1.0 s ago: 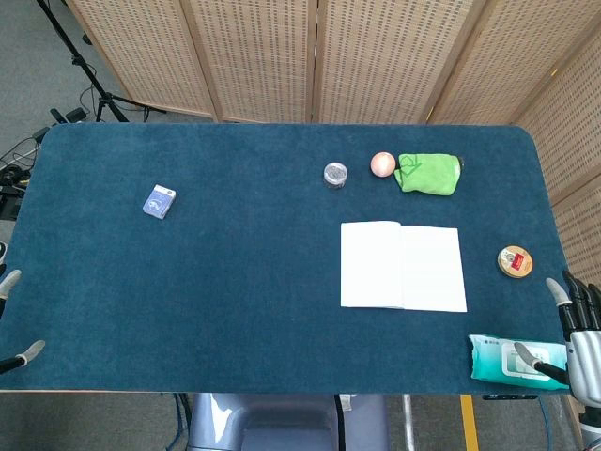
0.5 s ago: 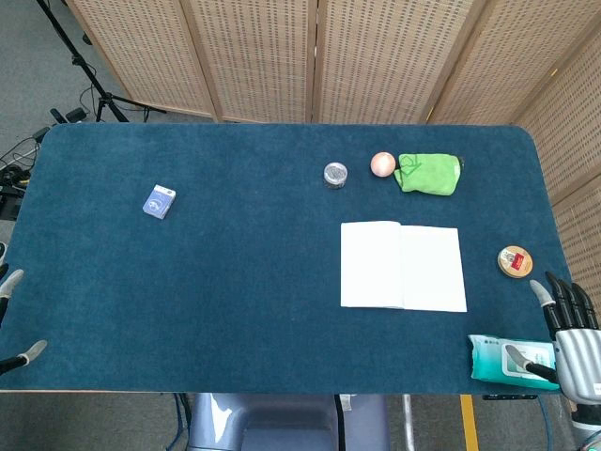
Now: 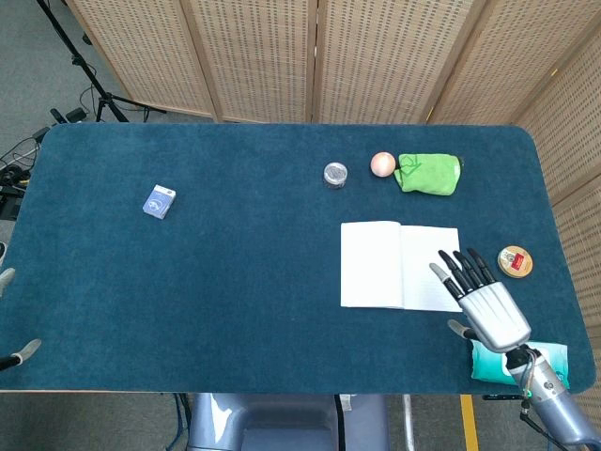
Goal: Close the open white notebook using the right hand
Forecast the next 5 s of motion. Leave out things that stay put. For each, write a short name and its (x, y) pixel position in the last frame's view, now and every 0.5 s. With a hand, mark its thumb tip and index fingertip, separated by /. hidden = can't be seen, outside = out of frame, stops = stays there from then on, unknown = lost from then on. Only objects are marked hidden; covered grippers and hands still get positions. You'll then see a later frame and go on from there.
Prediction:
white notebook: (403, 267) (403, 267) (403, 267) (403, 267) (403, 266) (403, 266) (402, 264) (409, 256) (423, 252) (436, 250) (445, 252)
right robot hand: (449, 321)/(431, 264) (412, 312)/(383, 261) (386, 317)/(357, 269) (380, 309)/(354, 264) (377, 301)/(352, 261) (377, 300)/(352, 261) (377, 295)/(354, 257) (388, 282)/(368, 249) (406, 275)/(397, 238) (415, 276)/(425, 240) (451, 261)/(485, 218)

